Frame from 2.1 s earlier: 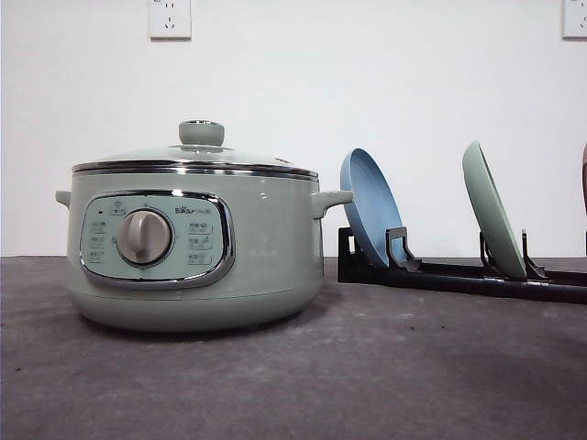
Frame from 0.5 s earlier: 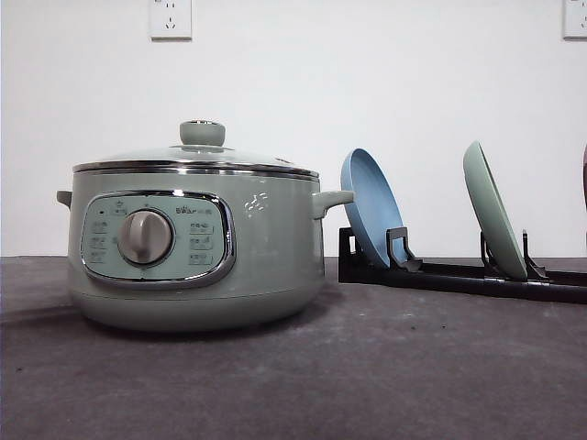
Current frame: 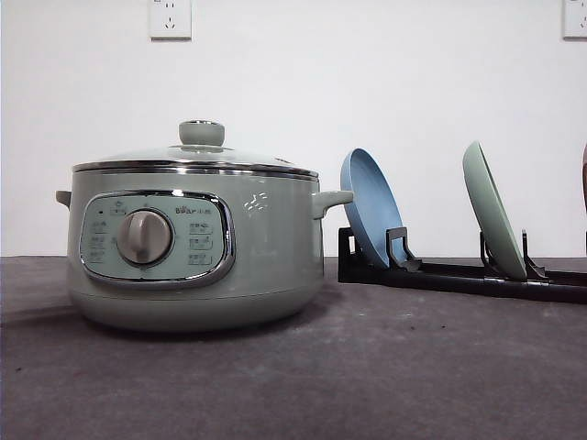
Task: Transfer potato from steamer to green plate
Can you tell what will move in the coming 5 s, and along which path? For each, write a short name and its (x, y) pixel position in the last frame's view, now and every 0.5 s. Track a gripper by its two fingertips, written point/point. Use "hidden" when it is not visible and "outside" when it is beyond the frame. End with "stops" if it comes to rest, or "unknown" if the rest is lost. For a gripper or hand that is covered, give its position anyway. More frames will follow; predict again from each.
green plate: (494, 211) (494, 211) (494, 211) (494, 211) (494, 211) (494, 211) (494, 211) (495, 211) (482, 148) (459, 66) (465, 33)
robot's right gripper: outside outside outside outside (434, 26)/(482, 61) (441, 115)/(479, 140) (446, 147)/(466, 160) (455, 152)/(455, 152) (447, 78)/(447, 78) outside outside

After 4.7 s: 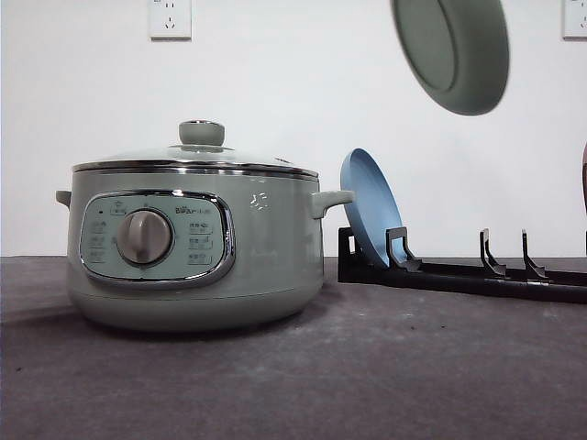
green plate: (450, 33) (475, 33) (497, 197) (497, 273) (497, 349) (497, 364) stops
robot's left gripper: outside outside outside outside outside outside outside outside outside (151, 38)/(203, 3) (205, 108)/(253, 84)
robot's right gripper: outside outside (419, 151)/(419, 151) (454, 291)/(454, 291) (421, 396)/(424, 393) (352, 316)/(399, 306) (394, 21)/(445, 77) outside outside outside outside

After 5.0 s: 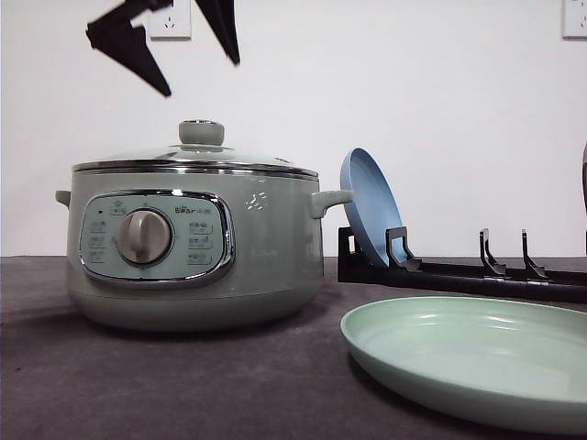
glass steamer lid: (195, 154) (195, 154) (195, 154) (195, 154) (195, 154) (194, 150) (181, 100) (160, 65) (109, 58) (34, 67) (9, 69)
robot's left gripper: (205, 108)/(253, 84) (212, 150)/(261, 135) (216, 150)/(257, 138) (221, 163)/(253, 155) (231, 167)/(244, 164) (234, 164)/(234, 164) (220, 104)/(220, 104) (205, 47)/(205, 47) (149, 59)/(149, 59) (57, 67)/(57, 67) (34, 67)/(34, 67)
robot's right gripper: outside outside outside outside outside outside outside outside outside outside outside/(436, 26)

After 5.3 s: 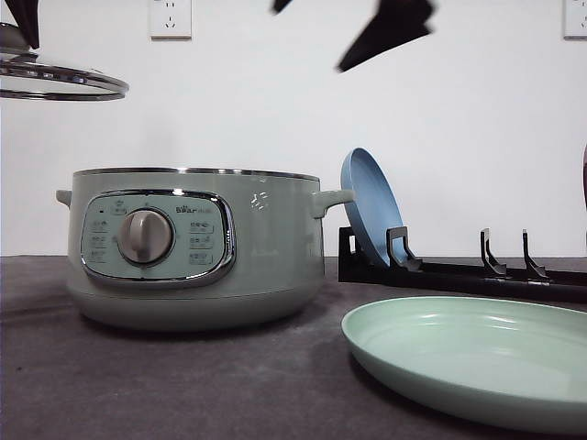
orange-brown potato: hidden hidden hidden hidden hidden (250, 66) hidden (513, 38) (512, 155) (511, 337) (508, 335)
robot's right gripper: (277, 15)/(321, 59) (165, 104)/(211, 126) (155, 199)/(200, 205) (152, 235)/(194, 237) (162, 236)/(185, 237) (201, 92)/(223, 102) outside outside (440, 230)/(472, 240) (459, 325)/(495, 331) (442, 317)/(503, 328)

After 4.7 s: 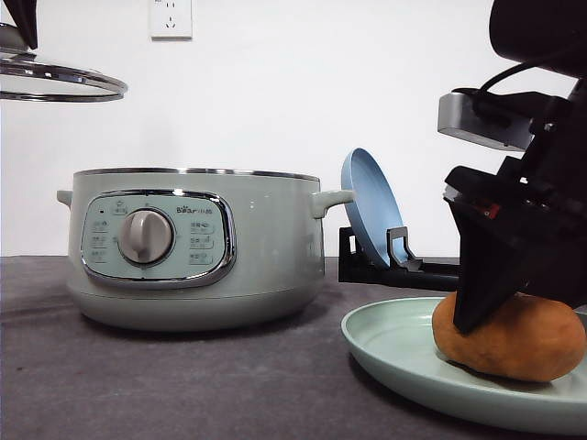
glass steamer lid: (7, 70) (7, 70) (21, 68) (76, 63) (142, 57) (172, 74) (185, 118) (192, 138) (197, 148) (198, 154) (198, 155)
robot's left gripper: (32, 68)/(33, 68) (33, 68)/(33, 68) (39, 68)/(39, 68) (104, 65)/(104, 65) (190, 52)/(190, 52) (214, 71)/(214, 71) (231, 126)/(231, 126) (235, 148)/(235, 148) (239, 149)/(239, 149) (240, 166)/(240, 166) (221, 168)/(263, 161)
robot's right gripper: (457, 324)/(493, 330) (434, 251)/(496, 267) outside outside outside outside outside outside outside outside outside

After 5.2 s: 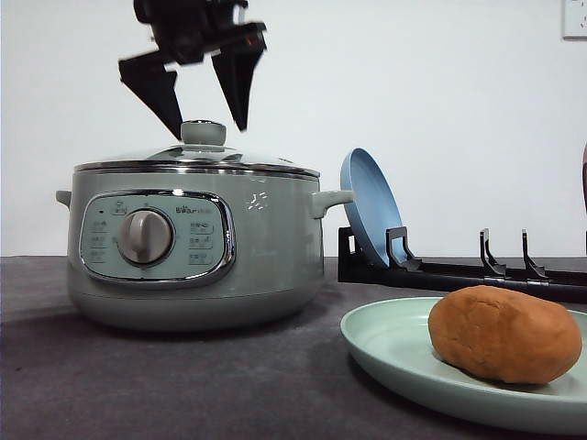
robot's left gripper: (217, 160)/(262, 152) (175, 46)/(230, 25) outside outside outside outside outside outside outside outside outside

